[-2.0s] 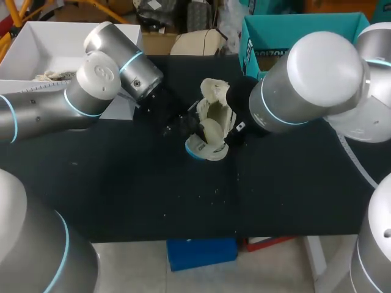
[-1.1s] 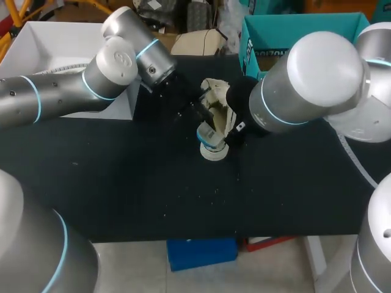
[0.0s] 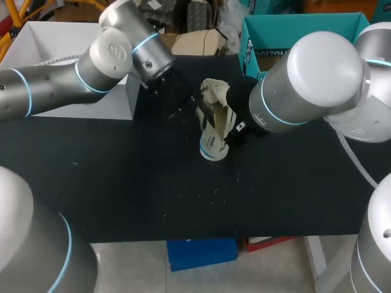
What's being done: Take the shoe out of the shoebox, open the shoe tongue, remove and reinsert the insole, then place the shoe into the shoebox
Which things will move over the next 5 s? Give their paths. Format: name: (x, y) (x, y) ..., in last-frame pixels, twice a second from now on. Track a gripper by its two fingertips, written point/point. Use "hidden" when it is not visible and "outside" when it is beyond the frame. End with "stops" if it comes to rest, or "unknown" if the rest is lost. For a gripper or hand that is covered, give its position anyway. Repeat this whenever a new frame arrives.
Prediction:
cream insole with blue underside: (213, 133) (213, 132) (214, 127) (215, 124) stops
robot's left gripper: (217, 128)/(205, 136) (209, 144)/(202, 148) (209, 140)/(208, 141) (212, 134)/(210, 135) (214, 129)/(213, 130) (221, 133)/(213, 139) (214, 126)/(204, 131) (208, 134)/(208, 134) (211, 140)/(211, 140) (212, 140)/(212, 140) (216, 146)/(216, 146)

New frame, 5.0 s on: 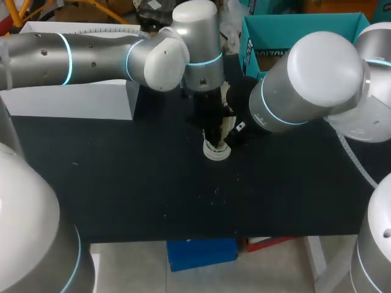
robot's left gripper: (216, 146)/(216, 146) (215, 129)/(215, 129) (183, 84)/(183, 84) (189, 72)/(189, 72) (211, 90)/(211, 90) (206, 103)/(206, 103) (205, 91)/(205, 91) (201, 80)/(201, 80) (213, 93)/(213, 93) (207, 110)/(207, 110) (204, 87)/(204, 87)

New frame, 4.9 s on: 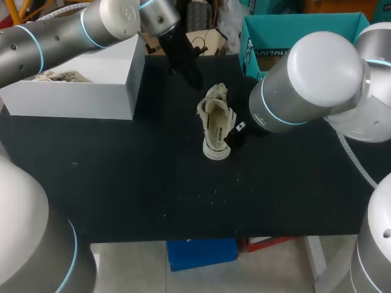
cream and black sneaker: (217, 121) (217, 121) (217, 121) (217, 121) (217, 121) (217, 121) (217, 121) (217, 121) (216, 117) (213, 96) (210, 74)
cream insole with blue underside: (217, 125) (217, 125) (217, 125) (217, 125) (217, 125) (217, 125) (217, 125) (217, 125) (216, 120) (213, 99) (211, 77)
robot's left gripper: (204, 91)/(204, 91) (215, 101)/(215, 101) (216, 113)/(216, 113) (201, 98)/(200, 99) (202, 107)/(192, 108) (203, 117)/(194, 118) (204, 122)/(195, 122) (210, 120)/(197, 122) (213, 124)/(201, 126) (208, 120)/(206, 120) (203, 89)/(202, 90)

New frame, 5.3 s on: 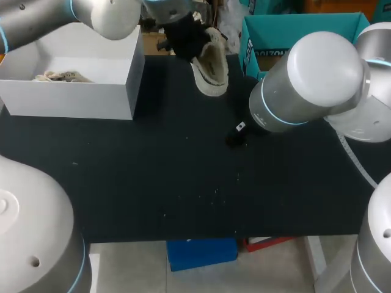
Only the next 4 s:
cream and black sneaker: (208, 61) (151, 28) (101, 25) (88, 29) (87, 30) (76, 30) (65, 33) (71, 46) (77, 59)
cream insole with blue underside: (209, 64) (181, 34) hidden hidden hidden hidden hidden hidden hidden
robot's left gripper: (195, 59)/(194, 59) (138, 31)/(137, 32) (81, 33)/(80, 35) (79, 37)/(78, 38) (79, 37)/(78, 38) (67, 35)/(67, 37) (64, 35)/(63, 36) (72, 40)/(72, 41) (81, 61)/(81, 62)

